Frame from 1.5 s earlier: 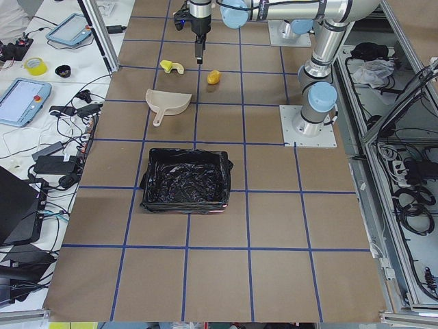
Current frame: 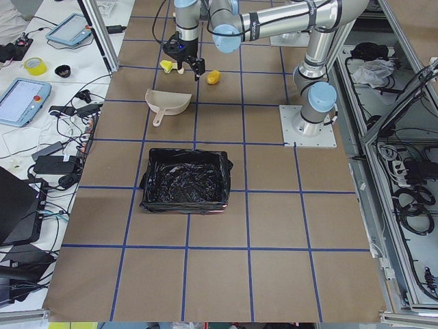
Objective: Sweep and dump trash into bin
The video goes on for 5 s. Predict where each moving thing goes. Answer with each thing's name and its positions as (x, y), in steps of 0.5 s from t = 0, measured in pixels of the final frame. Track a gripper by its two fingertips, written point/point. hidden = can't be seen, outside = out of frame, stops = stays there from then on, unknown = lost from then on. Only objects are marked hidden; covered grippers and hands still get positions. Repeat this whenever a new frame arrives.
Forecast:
beige dustpan: (168, 104) (168, 104) (168, 104) (167, 104) (166, 103) (165, 101) (164, 99) (166, 91) (168, 87) stops
robot's left gripper: (196, 79)/(181, 69) (188, 91)/(169, 85) (171, 105)/(153, 100) (165, 115)/(147, 111) (166, 121)/(147, 118) (162, 123)/(151, 121) (158, 118)/(151, 117) (159, 108)/(153, 106) (162, 102)/(155, 101) stops
robot's right gripper: outside outside (199, 4)/outside (206, 10)/(202, 2) (209, 10)/(206, 4) (211, 12)/(208, 7) (211, 12)/(209, 9) (208, 9)/(207, 7) (206, 18)/(205, 15) (204, 35)/(204, 32) (197, 52)/(197, 48)

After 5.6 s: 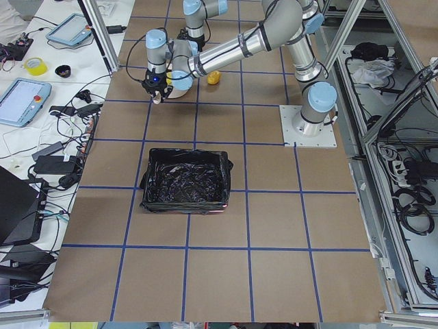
beige dustpan: (168, 86) (168, 86) (172, 87) (183, 91) (194, 94) (198, 94) (200, 94) stops
beige hand brush with black bristles: hidden hidden hidden hidden (209, 38) (212, 46) (216, 56) hidden hidden hidden (201, 71)
yellow sponge: (166, 77) (166, 78) (170, 80) (180, 83) (190, 86) hidden hidden hidden hidden hidden hidden
toy croissant: (173, 80) (173, 81) (176, 83) (186, 86) (197, 90) (200, 90) (202, 89) stops
orange-yellow bread roll: (214, 77) (214, 77) (214, 77) hidden hidden hidden (214, 77) (213, 79) (211, 82) (212, 85) (213, 88)
robot's left gripper: (162, 102)/(155, 101) (162, 102)/(155, 101) (161, 102)/(155, 100) (170, 110)/(164, 108) (185, 111)/(178, 109) (194, 114)/(188, 112) (196, 113)/(189, 112) stops
robot's right gripper: (201, 68)/(201, 65) (202, 72)/(202, 69) (210, 43)/(210, 40) (219, 21)/(219, 19) (221, 31)/(221, 28) (234, 46)/(235, 43) (233, 60)/(235, 57) (238, 69)/(240, 65) (236, 76)/(238, 73) (225, 81)/(228, 79) (222, 81)/(224, 78)

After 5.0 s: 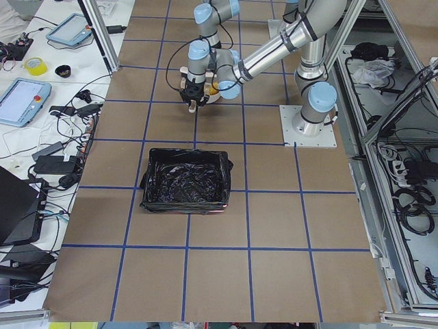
beige dustpan: (200, 91) (194, 82) (189, 75) (187, 86) (186, 100) (183, 130) (181, 154) (177, 169) (168, 165) (158, 161) (149, 157)
beige hand brush with black bristles: (201, 71) (188, 51) (175, 32) (178, 22) (181, 14) (183, 12) (185, 12) (185, 12) (187, 12) stops
yellow sponge: hidden hidden hidden hidden (176, 92) (174, 124) (172, 142) hidden hidden hidden hidden
toy croissant: (203, 88) (197, 79) (191, 71) (188, 83) (186, 97) (183, 130) (179, 154) (172, 168) (176, 174) (179, 181) (182, 187)
orange-yellow bread roll: (213, 88) (205, 80) (198, 72) (199, 84) (199, 98) (198, 132) (195, 158) (189, 173) (191, 180) (193, 186) (196, 193)
robot's left gripper: (196, 111)/(190, 109) (196, 104)/(189, 103) (186, 95)/(179, 94) (174, 106)/(167, 104) (173, 131)/(165, 128) (166, 162)/(158, 157) (156, 188)/(148, 183) (145, 195)/(138, 189) (130, 191)/(125, 183) (116, 179)/(112, 170) (111, 163)/(110, 153)
robot's right gripper: (221, 81)/(223, 77) (213, 58)/(214, 55) (198, 33)/(198, 30) (196, 21)/(196, 18) (201, 13)/(201, 10) (203, 11)/(203, 9) (204, 11)/(204, 8) (205, 11)/(205, 9) (205, 12)/(205, 9) (205, 13)/(205, 7) (204, 5)/outside

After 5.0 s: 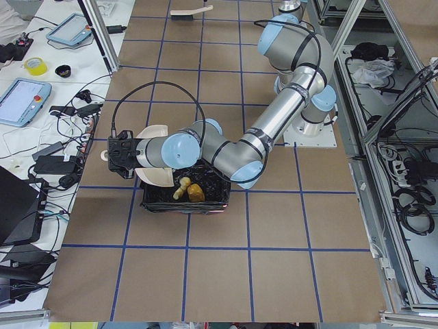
beige dustpan: (149, 156) (150, 156) (151, 156) (153, 153) (158, 136) (163, 118) (167, 103) (165, 100) (163, 100) stops
toy croissant: (182, 188) (188, 181) (193, 174) (198, 169) stops
robot's left gripper: (111, 162)/(110, 152) (114, 145)/(115, 135) (122, 136)/(125, 126) (126, 130)/(131, 121) (126, 138)/(127, 128) (127, 133)/(124, 124) (142, 110)/(136, 105) (154, 118)/(147, 115) (157, 124)/(150, 122) (158, 124)/(151, 123) (160, 121)/(153, 120)
robot's right gripper: (204, 4)/outside outside outside outside outside outside outside outside stops

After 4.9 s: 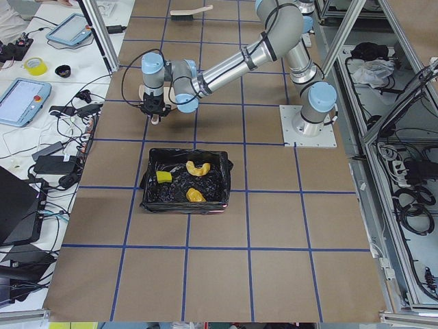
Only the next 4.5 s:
beige dustpan: (161, 100) (163, 101) (165, 102) (166, 103) (168, 105) (170, 107) stops
robot's left gripper: (159, 121)/(152, 120) (161, 120)/(154, 119) (163, 123)/(156, 122) (163, 124)/(156, 123) (165, 124)/(158, 123) (167, 127)/(160, 126) (167, 126)/(158, 125) (162, 108)/(149, 98) (166, 86)/(159, 71) (177, 63)/(173, 48)

